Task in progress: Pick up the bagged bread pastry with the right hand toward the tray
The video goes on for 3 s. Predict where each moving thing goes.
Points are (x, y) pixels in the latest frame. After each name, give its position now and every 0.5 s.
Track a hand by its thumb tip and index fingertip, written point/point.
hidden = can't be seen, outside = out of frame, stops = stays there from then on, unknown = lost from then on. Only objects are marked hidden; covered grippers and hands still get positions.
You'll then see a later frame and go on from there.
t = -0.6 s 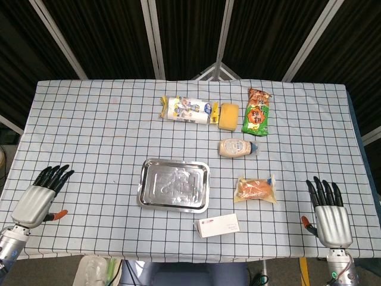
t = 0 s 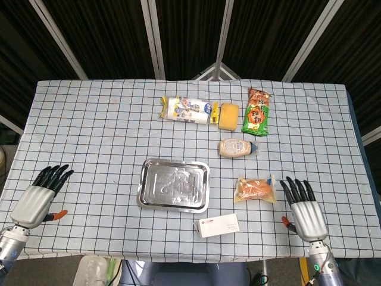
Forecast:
bagged bread pastry: (255, 189) (255, 189) (256, 193) (252, 197) (226, 190) (194, 187) (188, 185)
left hand: (67, 212)/(73, 171) (65, 210)/(71, 170) (65, 210)/(70, 169) (65, 210)/(71, 169) (65, 209)/(70, 168) (63, 208)/(67, 168) (62, 208)/(65, 167)
right hand: (283, 217)/(281, 181) (247, 207)/(239, 173) (240, 201)/(233, 174) (236, 200)/(230, 181) (211, 195)/(201, 178) (175, 194)/(166, 179) (167, 192)/(158, 176)

